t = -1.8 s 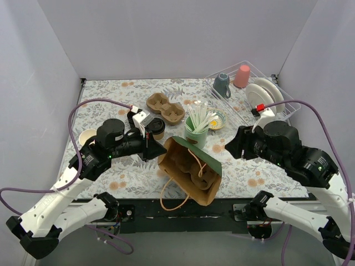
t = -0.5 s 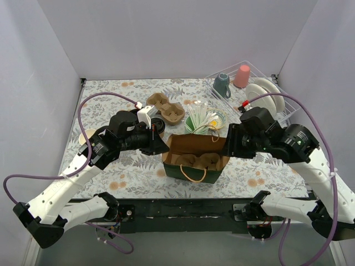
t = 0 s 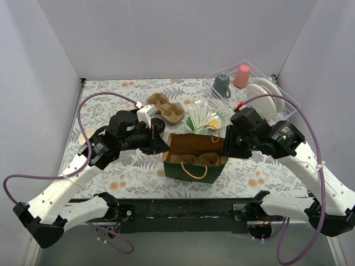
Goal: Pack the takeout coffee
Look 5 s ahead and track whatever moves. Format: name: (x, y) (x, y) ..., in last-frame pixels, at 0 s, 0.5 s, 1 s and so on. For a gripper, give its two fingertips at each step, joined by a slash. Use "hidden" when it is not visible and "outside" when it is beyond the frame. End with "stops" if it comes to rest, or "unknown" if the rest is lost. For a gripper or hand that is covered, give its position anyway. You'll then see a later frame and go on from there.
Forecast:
green paper bag: (196, 158) (196, 157) (197, 156) (218, 135) (202, 136) (199, 137) (194, 146) (194, 155) (197, 165) (199, 172) (200, 172)
brown pulp cup carrier: (196, 163) (196, 162) (197, 162) hidden (204, 150) (200, 146) (194, 153) (193, 162) (195, 169) (194, 174) (194, 173)
robot's left gripper: (169, 148)/(170, 148) (169, 147)/(169, 147) (169, 145)/(170, 145) (176, 134)/(177, 134) (171, 130)/(172, 130) (169, 121)/(170, 121) (162, 141)/(163, 141) (162, 150)/(163, 150) (149, 135)/(165, 139) (136, 122)/(157, 123) (134, 124)/(155, 125)
robot's right gripper: (222, 154)/(229, 155) (222, 148)/(232, 150) (227, 150)/(228, 150) (223, 109)/(223, 109) (218, 127)/(218, 127) (218, 121)/(218, 121) (222, 153)/(222, 153) (223, 154)/(223, 154) (224, 163)/(224, 163) (227, 168)/(227, 168) (227, 169)/(228, 168)

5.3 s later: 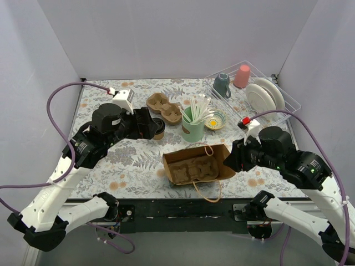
green paper bag: (198, 165) (195, 160) (194, 157) (193, 155) (194, 157) (194, 157) (193, 156) (193, 158) (190, 158) stops
robot's left gripper: (137, 124)/(158, 125) (155, 105)/(174, 113) (163, 99)/(181, 106) (155, 100)/(176, 99) (147, 114)/(168, 110) (147, 115)/(168, 115) (180, 91)/(191, 105) (229, 116)/(230, 135) (225, 122)/(223, 140) (223, 115)/(221, 136) (219, 129)/(216, 145)
robot's right gripper: (223, 161)/(229, 158) (227, 142)/(237, 142) (226, 143)/(234, 148) (219, 128)/(228, 132) (217, 137)/(225, 141) (220, 145)/(229, 151) (227, 141)/(237, 144) (247, 141)/(255, 142) (253, 138)/(262, 139) (255, 135)/(265, 136) (258, 135)/(268, 136)

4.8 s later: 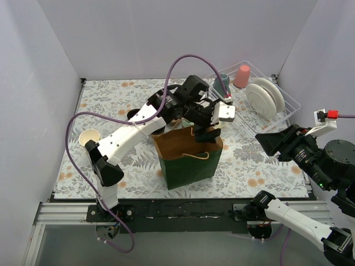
green paper bag: (189, 157) (190, 157) (190, 157) (190, 157) (190, 157) (191, 157) (197, 154) (209, 159) (205, 179) (201, 176) (195, 171)
brown pulp cup carrier: hidden hidden (190, 168) (190, 168) (190, 168) (190, 168) (195, 164) (209, 156) hidden hidden hidden
robot's left gripper: (218, 125)/(216, 143) (222, 131)/(219, 145) (225, 127)/(224, 148) (206, 92)/(224, 111) (151, 132)/(169, 130) (153, 156)/(167, 151) (168, 154)/(169, 154) (182, 153)/(183, 153) (182, 157)/(182, 157) (178, 154)/(179, 154) (170, 153)/(171, 153)
robot's right gripper: (257, 134)/(267, 135) (258, 134)/(268, 135) (257, 135)/(268, 136) (230, 133)/(242, 133) (210, 132)/(221, 130) (209, 130)/(219, 127) (217, 128)/(217, 128) (234, 135)/(243, 133) (236, 135)/(248, 131) (229, 130)/(241, 128) (228, 126)/(240, 125)

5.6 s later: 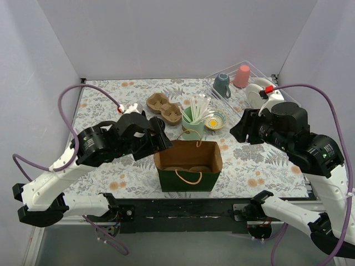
brown coffee cup with black lid: (156, 129) (156, 129) (156, 129) (156, 129) (156, 129) (156, 129) (166, 111) (185, 96) (224, 106) (239, 135) (233, 150)
robot's left gripper: (153, 151)/(171, 143) (137, 117)/(157, 110) (139, 113)/(158, 108) (144, 117)/(162, 113) (146, 123)/(163, 120) (147, 125)/(161, 123) (152, 104)/(167, 101) (167, 93)/(182, 89) (215, 96)/(230, 99) (231, 130)/(246, 136) (225, 143)/(239, 148)
robot's right gripper: (231, 130)/(243, 129) (230, 129)/(242, 128) (232, 132)/(244, 131) (228, 130)/(240, 129) (228, 130)/(239, 128) (227, 129)/(239, 127) (231, 130)/(242, 128) (235, 130)/(247, 128) (251, 130)/(263, 130) (266, 139)/(276, 141) (268, 142)/(278, 144)

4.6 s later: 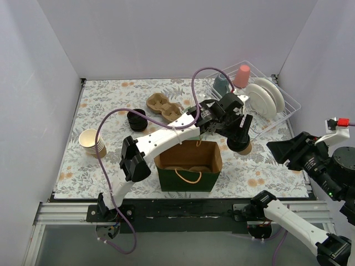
brown coffee cup with black lid: (240, 144) (232, 151) (231, 153) (234, 153) (236, 154) (236, 154) (236, 154) (237, 154) (238, 146) (231, 107) (218, 113)
robot's left gripper: (231, 135)/(245, 140) (222, 145)/(236, 151) (223, 140)/(243, 148) (221, 108)/(245, 116) (149, 117)/(174, 115) (139, 154)/(158, 150) (145, 159)/(164, 155) (144, 158)/(164, 155) (142, 155)/(157, 152) (154, 150)/(161, 149) (165, 149)/(166, 148)
robot's right gripper: (268, 142)/(278, 144) (268, 142)/(278, 144) (267, 142)/(278, 144) (258, 142)/(269, 145) (236, 137)/(251, 139) (230, 149)/(247, 149) (231, 145)/(249, 146) (231, 149)/(247, 149) (232, 145)/(247, 145) (234, 103)/(250, 99) (219, 115)/(226, 105)

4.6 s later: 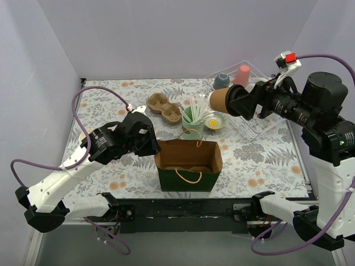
green paper bag: (187, 165) (190, 163) (192, 161) (193, 156) (192, 155) (187, 158) (186, 158) (187, 161) (188, 164) (189, 167) (190, 169)
brown pulp cup carrier: (187, 175) (190, 170) (191, 166) (192, 162) (191, 159) (190, 160) (190, 161) (190, 161) hidden hidden hidden
brown coffee cup with black lid: (226, 101) (215, 117) (202, 133) (195, 144) (193, 157) (194, 166) hidden hidden hidden hidden hidden
robot's left gripper: (157, 149)/(160, 149) (166, 147)/(167, 147) (163, 141)/(164, 141) (165, 137)/(166, 137) (165, 135)/(168, 135) (152, 150)/(160, 148) (158, 154)/(161, 153) (162, 158)/(163, 158) (156, 160)/(164, 163) (154, 169)/(160, 170) (155, 173)/(162, 174)
robot's right gripper: (230, 101)/(244, 95) (218, 126)/(224, 115) (213, 134)/(218, 122) (188, 149)/(197, 134) (194, 164)/(204, 148) (193, 174)/(203, 157) (194, 173)/(204, 157) (194, 170)/(203, 153) (192, 176)/(198, 159) (193, 181)/(199, 164) (190, 178)/(197, 162)

